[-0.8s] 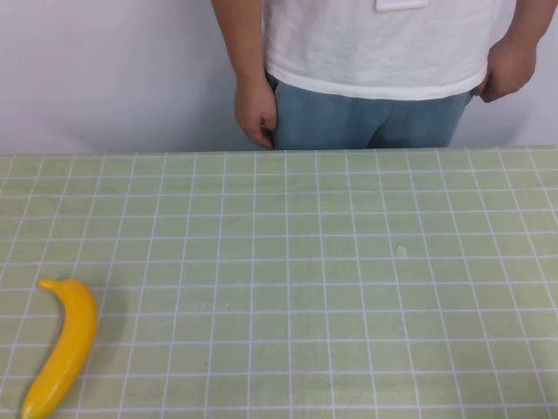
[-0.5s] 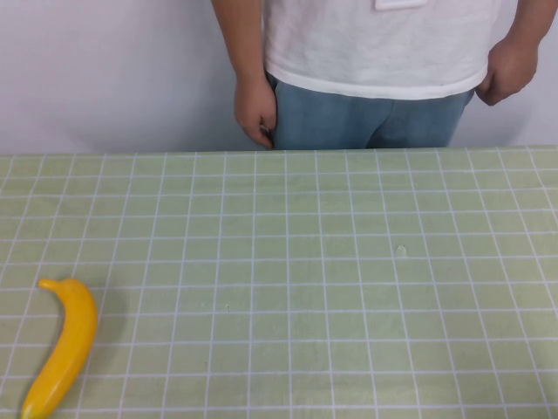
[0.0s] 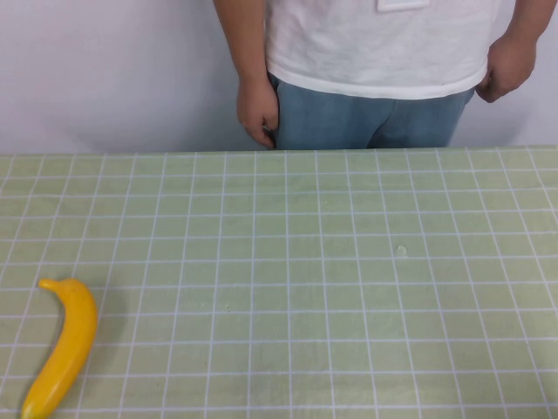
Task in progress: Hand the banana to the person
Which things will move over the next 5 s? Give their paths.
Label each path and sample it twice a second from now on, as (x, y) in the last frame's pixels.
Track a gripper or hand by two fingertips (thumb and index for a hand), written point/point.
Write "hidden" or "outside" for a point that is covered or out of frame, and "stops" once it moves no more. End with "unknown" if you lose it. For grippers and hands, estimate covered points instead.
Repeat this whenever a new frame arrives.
yellow banana: (69, 346) (69, 346) (69, 346) (69, 346) (69, 346) (69, 346) (69, 346) (69, 346) (86, 334) (168, 262) (250, 189)
hand on the left: (272, 128)/(272, 147) (272, 128)/(272, 146) (271, 127)/(272, 146) (271, 127)/(272, 146) (271, 127)/(272, 146) (271, 128)/(272, 146) (272, 129)/(273, 146) (272, 129)/(273, 146) (272, 137)/(278, 158) (265, 179)/(301, 216) (258, 222)/(323, 274)
hand on the right: (480, 89)/(488, 100) (478, 91)/(488, 102) (476, 93)/(488, 103) (476, 93)/(488, 103) (476, 93)/(488, 104) (477, 93)/(489, 104) (478, 93)/(490, 104) (478, 93)/(490, 103) (478, 91)/(490, 103) (483, 85)/(496, 96) (488, 79)/(501, 89)
robot's left gripper: outside outside outside outside outside outside (19, 355)/(69, 352) (38, 370)/(83, 370) (59, 383)/(86, 384) (67, 264)/(90, 279) (215, 131)/(225, 159)

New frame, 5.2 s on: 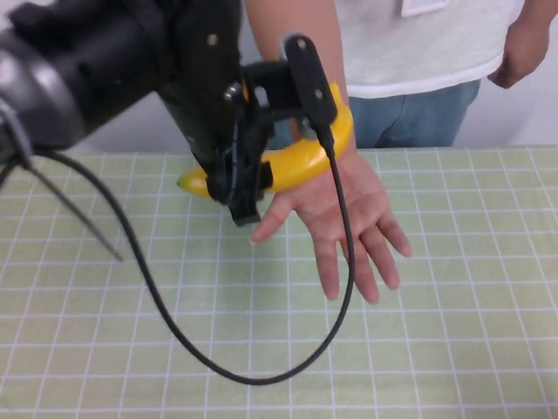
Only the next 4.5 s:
yellow banana: (282, 161) (328, 208) (322, 204) (320, 191) (316, 188) (311, 185) (307, 182) (303, 180) (298, 178) (295, 176)
hand on the left: (255, 239)/(332, 298) (266, 234)/(323, 265) (268, 237)/(316, 227) (268, 230)/(319, 197) (264, 228)/(316, 192) (260, 227)/(314, 186) (256, 226)/(310, 181) (252, 223)/(305, 179) (248, 221)/(300, 178) (244, 219)/(296, 176)
hand on the right: (490, 77)/(503, 86) (488, 82)/(502, 93) (487, 79)/(501, 90) (486, 83)/(500, 93) (485, 84)/(499, 94) (484, 84)/(498, 95) (484, 85)/(498, 95) stops
robot's left gripper: (246, 165)/(251, 193) (296, 210)/(295, 239) (289, 209)/(290, 236) (227, 95)/(248, 154) (123, 85)/(124, 86) (117, 227)/(117, 227) (86, 241)/(86, 241) outside outside outside

